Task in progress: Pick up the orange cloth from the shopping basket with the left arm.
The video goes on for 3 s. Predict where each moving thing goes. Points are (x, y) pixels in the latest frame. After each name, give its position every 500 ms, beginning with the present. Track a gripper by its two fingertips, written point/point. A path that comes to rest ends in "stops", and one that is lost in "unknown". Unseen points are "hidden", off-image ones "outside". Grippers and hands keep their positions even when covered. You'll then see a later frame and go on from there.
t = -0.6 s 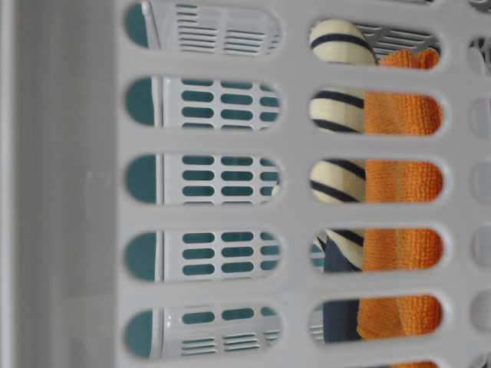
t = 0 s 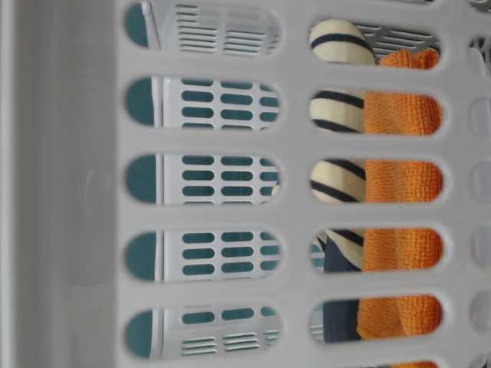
orange cloth: (405, 210) (405, 210) (405, 210) (403, 210) (401, 210) (335, 216) hidden
robot gripper: outside outside (295, 210)/(301, 225) (352, 202)/(352, 215) (410, 193)/(404, 205) (351, 205)/(344, 215) outside

